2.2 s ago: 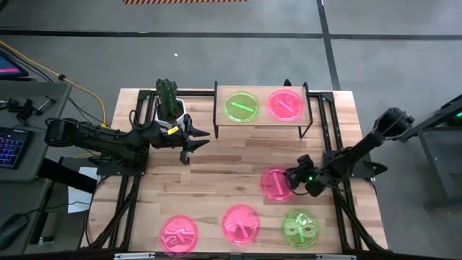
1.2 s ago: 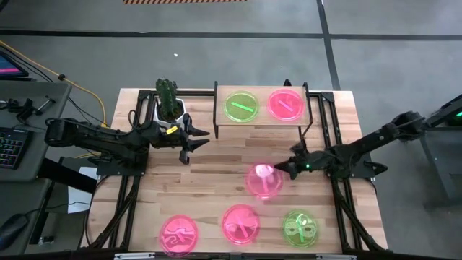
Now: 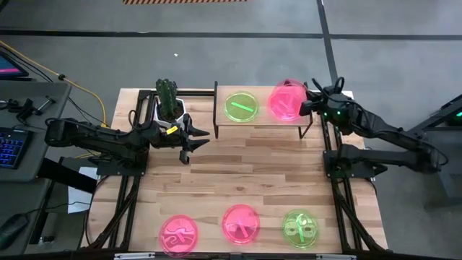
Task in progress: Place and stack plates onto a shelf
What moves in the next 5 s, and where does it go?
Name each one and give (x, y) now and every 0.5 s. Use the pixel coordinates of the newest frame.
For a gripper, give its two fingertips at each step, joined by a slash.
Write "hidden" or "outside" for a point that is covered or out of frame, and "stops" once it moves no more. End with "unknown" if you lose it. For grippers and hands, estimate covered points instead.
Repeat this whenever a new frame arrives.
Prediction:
pink plastic plate: (289, 100) (287, 100) (283, 104) (280, 108) stops
robot's right gripper: (307, 93)/(307, 93) (303, 93)/(303, 93) (300, 94)/(300, 94) (296, 97)/(301, 96) (288, 119)/(292, 115) (279, 133)/(280, 126) (278, 135)/(279, 127) (275, 157)/(273, 149) (292, 199)/(293, 193) (296, 205)/(299, 200) (297, 215)/(299, 210)

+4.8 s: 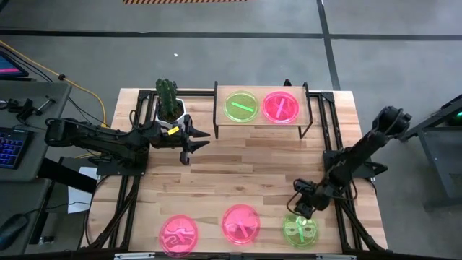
green plastic plate: (300, 229) (299, 230) (290, 221) (265, 191) (245, 160) (244, 127) (242, 101) (240, 105) (238, 109) stops
robot's right gripper: (295, 211)/(297, 206) (297, 214)/(299, 210) (296, 214)/(296, 214) (279, 201)/(279, 201) (255, 133)/(255, 133) (264, 85)/(264, 85) (256, 87)/(256, 87) (252, 91)/(252, 91) (249, 95)/(249, 95) (249, 93)/(253, 91) (246, 123)/(248, 118)

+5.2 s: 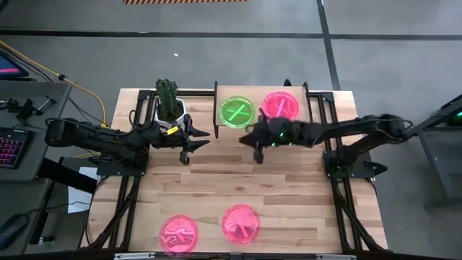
robot's left gripper: (210, 135)/(210, 141) (210, 135)/(210, 141) (210, 135)/(210, 141) (211, 136)/(210, 142) (210, 135)/(210, 141) (210, 135)/(210, 141) (210, 135)/(210, 141) (210, 135)/(210, 141) (210, 135)/(210, 141) (210, 135)/(210, 141) (214, 179)/(212, 185)
robot's right gripper: (240, 140)/(240, 139) (233, 136)/(233, 136) (236, 125)/(236, 125) (244, 133)/(244, 133) (265, 134)/(265, 134) stops

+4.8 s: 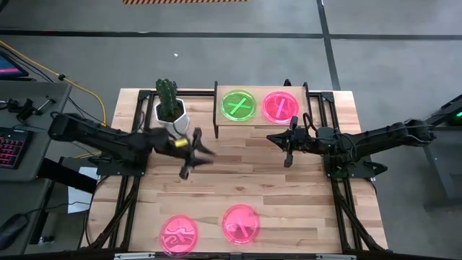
pink plastic plate: (178, 235) (178, 235) (178, 235) (178, 235) (178, 235) (191, 223) (210, 189) (231, 144) (249, 109) (269, 91) (276, 98)
robot's left gripper: (216, 155)/(214, 162) (203, 203)/(200, 208) (196, 218)/(193, 225) (195, 216)/(191, 224) (193, 219)/(190, 225) (192, 218)/(192, 219) (201, 191)/(201, 191) (219, 128)/(219, 128) (230, 94)/(230, 94) (252, 81)/(252, 81) (262, 86)/(262, 86)

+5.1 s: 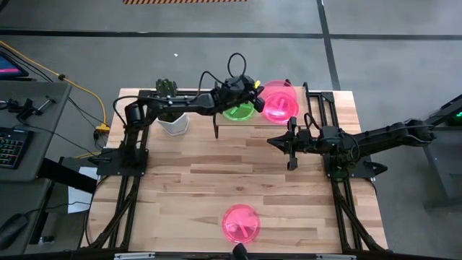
robot's left gripper: (263, 88)/(263, 88) (265, 88)/(265, 88) (265, 88)/(267, 90) (261, 83)/(264, 87) (246, 95)/(247, 99) (213, 125)/(213, 130) (204, 129)/(203, 135) stops
robot's right gripper: (267, 141)/(267, 141) (267, 141)/(267, 141) (267, 141)/(267, 141) (267, 141)/(267, 141) (267, 142)/(267, 142) (267, 141)/(267, 141) (267, 141)/(267, 141) (267, 142)/(267, 142) (253, 180)/(253, 180) (249, 210)/(249, 210) (248, 217)/(248, 217)

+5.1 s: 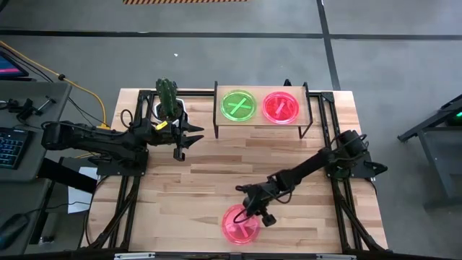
pink plastic plate: (240, 224) (245, 209) (249, 200) (249, 198) (250, 196) (250, 196) (250, 196) (250, 196) (249, 198) (247, 201) (246, 202)
robot's right gripper: (248, 217)/(248, 217) (250, 206)/(250, 206) (257, 178)/(257, 178) (266, 166)/(266, 166) (266, 172)/(266, 172) (263, 170)/(264, 168) (257, 178)/(260, 172) (250, 187)/(253, 181) (252, 183)/(253, 183) (251, 182)/(251, 182) (250, 179)/(250, 179)

